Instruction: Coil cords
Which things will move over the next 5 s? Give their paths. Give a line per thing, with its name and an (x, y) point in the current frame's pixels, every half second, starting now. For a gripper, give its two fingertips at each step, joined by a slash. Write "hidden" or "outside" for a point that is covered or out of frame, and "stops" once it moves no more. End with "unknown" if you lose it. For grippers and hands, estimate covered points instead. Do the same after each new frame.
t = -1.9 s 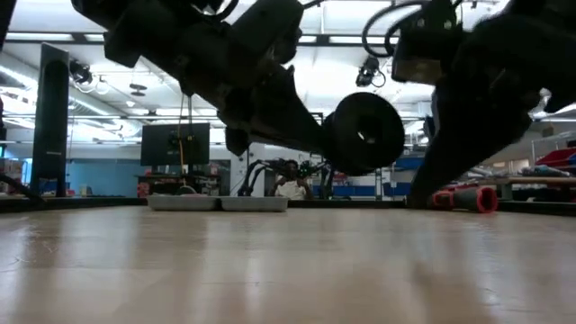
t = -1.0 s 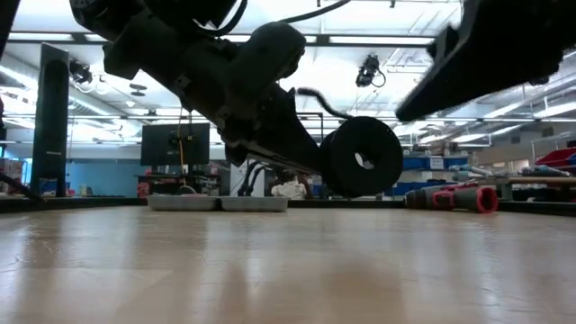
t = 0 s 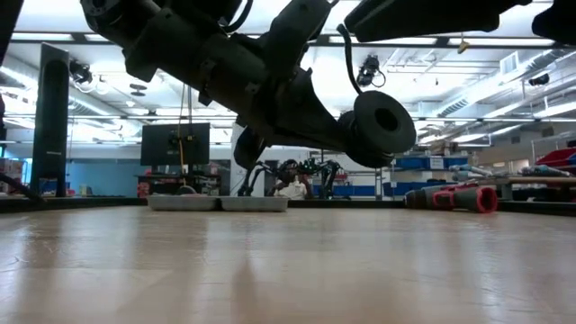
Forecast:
black cable spool: (377, 129) (383, 119) (385, 113) (390, 101) (394, 59) (399, 52) (397, 42) (387, 64) (363, 104) (342, 105) (331, 93)
black cable: (363, 99) (366, 88) (368, 85) (368, 76) (387, 61) (399, 59) (402, 51) (392, 72) (368, 111) (347, 114) (335, 102)
robot's left gripper: (350, 143)/(350, 143) (356, 133)/(356, 133) (358, 129)/(358, 129) (363, 116)/(363, 116) (375, 77)/(375, 77) (376, 72)/(376, 72) (377, 73)/(377, 73) (365, 101)/(365, 101) (328, 163)/(328, 163) (318, 142)/(318, 142) (302, 133)/(302, 133)
robot's right gripper: (358, 36)/(349, 28) (357, 40)/(346, 29) (339, 40)/(329, 30) (328, 47)/(327, 46) (376, 90)/(375, 90) (432, 68)/(431, 67) (437, 49)/(437, 49) (450, 80)/(449, 80) (430, 124)/(429, 124) (392, 138)/(391, 138) (372, 128)/(371, 128)

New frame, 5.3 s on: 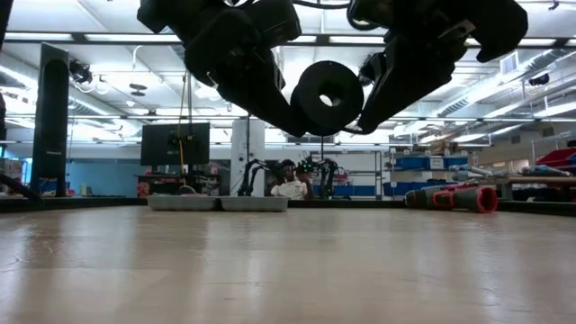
black cable spool: (328, 98) (337, 106) (346, 114) (362, 72) (377, 24) (386, 4) (384, 3) (383, 3) (386, 2) hidden hidden
black cable: (331, 107) (333, 108) (335, 108) (352, 69) (372, 26) (381, 7) (381, 5) (379, 5) (385, 3) hidden hidden
robot's left gripper: (299, 135)/(299, 135) (286, 171)/(286, 171) (318, 153)/(318, 153) (359, 105)/(359, 105) (382, 52)/(382, 52) (387, 29)/(387, 29) (388, 26)/(388, 26) (388, 26)/(388, 26) (388, 24)/(388, 24) (389, 14)/(389, 14) outside
robot's right gripper: (372, 130)/(371, 130) (398, 155)/(394, 156) (385, 128)/(382, 130) (357, 60)/(356, 58) (354, 31)/(353, 22) outside outside outside outside outside outside

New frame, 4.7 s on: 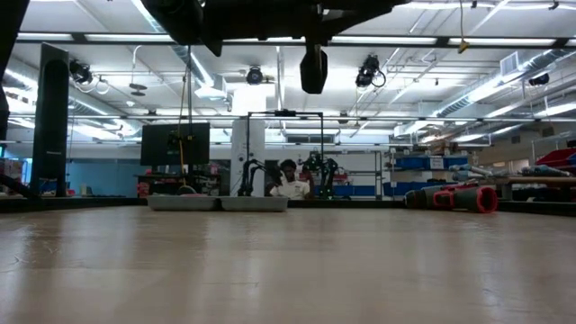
robot's left gripper: (389, 6)/(389, 6) outside outside (388, 10)/(388, 10) (381, 22)/(381, 22) (378, 1)/(378, 1) outside outside outside outside outside
robot's right gripper: outside outside outside outside outside outside (338, 0)/(341, 5) outside outside outside outside

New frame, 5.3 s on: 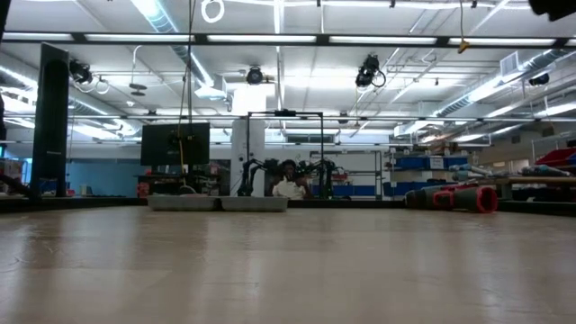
black cable spool: hidden hidden hidden hidden hidden (356, 4) (359, 116) (361, 192) stops
black cable: hidden hidden hidden hidden (303, 7) (331, 15) (355, 122) (359, 190) stops
robot's left gripper: outside outside outside outside outside outside (288, 143)/(288, 143) (295, 131)/(295, 131) (317, 120)/(318, 120) (313, 19)/(312, 16) (271, 21)/(270, 17)
robot's right gripper: outside outside outside outside outside outside (367, 144)/(369, 145) (435, 171)/(428, 177) (407, 140)/(403, 142) (436, 10)/(422, 25) (422, 24)/(414, 33)

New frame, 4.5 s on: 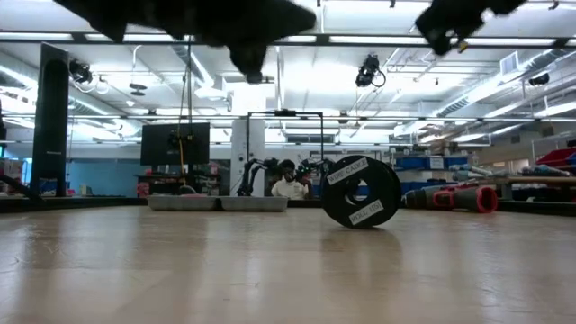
black cable spool: (362, 192) (362, 192) (362, 192) (367, 191) (382, 191) (397, 192) (390, 192) (386, 191) (384, 191) stops
black cable: (360, 190) (360, 190) (360, 190) (361, 190) (365, 191) (374, 192) (368, 192) (365, 191) stops
robot's left gripper: (313, 19)/(312, 16) (271, 21)/(270, 17) (298, 111)/(298, 109) (330, 145)/(328, 143) (341, 168)/(340, 169) (351, 148)/(352, 146) (360, 146)/(363, 142) (364, 170)/(370, 171) (354, 165)/(358, 169) (349, 171)/(352, 175) (361, 184)/(365, 189)
robot's right gripper: (436, 10)/(422, 25) (422, 24)/(414, 33) (406, 122)/(402, 128) (392, 142)/(388, 145) (394, 156)/(389, 160) (437, 173)/(430, 178) (428, 192)/(420, 195) (412, 183)/(404, 187) (413, 190)/(406, 193) (412, 189)/(404, 192) (405, 182)/(398, 186)

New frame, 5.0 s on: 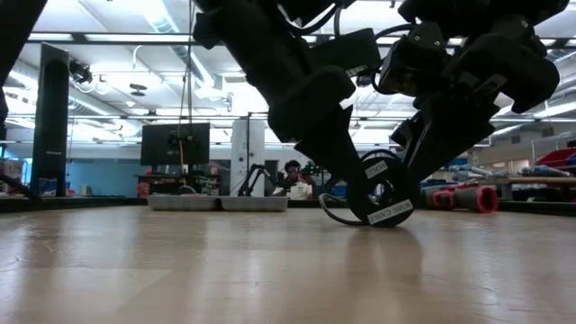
black cable spool: (382, 191) (385, 191) (389, 153) (394, 106) (397, 68) hidden hidden hidden hidden hidden hidden
black cable: (364, 191) (369, 192) (380, 181) (393, 167) (404, 149) (410, 114) (418, 108) (428, 103) (441, 101) (446, 101) (439, 101)
robot's left gripper: (361, 184)/(365, 189) (371, 196)/(371, 197) (338, 209)/(338, 209) (334, 207)/(334, 207) (374, 77)/(374, 77) outside outside outside outside outside outside
robot's right gripper: (405, 182)/(398, 186) (408, 184)/(400, 188) (400, 105)/(397, 111) (386, 176)/(383, 176) (386, 111)/(383, 116) (403, 64)/(398, 72) (396, 43)/(390, 52) (399, 6)/(393, 16) (406, 30)/(399, 38) (430, 75)/(423, 81) (404, 77)/(403, 78)

